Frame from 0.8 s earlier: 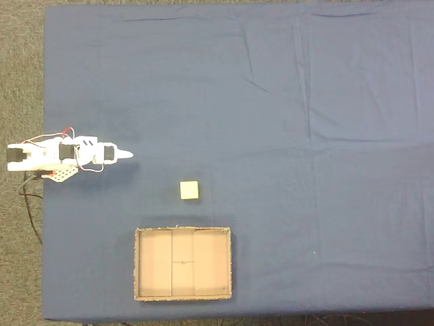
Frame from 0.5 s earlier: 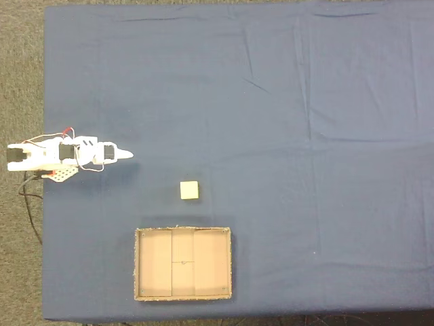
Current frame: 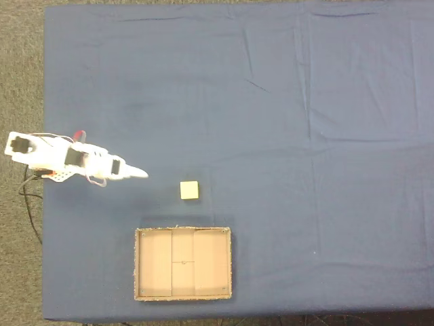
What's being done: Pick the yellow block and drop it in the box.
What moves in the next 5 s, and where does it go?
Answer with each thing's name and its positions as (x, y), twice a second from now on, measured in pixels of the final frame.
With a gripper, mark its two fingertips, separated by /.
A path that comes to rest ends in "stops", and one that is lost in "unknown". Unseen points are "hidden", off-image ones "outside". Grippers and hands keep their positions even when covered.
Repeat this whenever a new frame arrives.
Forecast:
yellow block: (189, 190) (189, 190) (191, 190) (179, 196) (158, 238) (156, 264) (166, 264) (176, 265) stops
gripper: (136, 176)/(122, 176) (170, 202)/(151, 202) (182, 194)/(165, 196) (182, 194)/(170, 195) (127, 246)/(118, 243) (166, 261)/(155, 258) (164, 244)/(156, 243) (135, 153)/(135, 153) stops

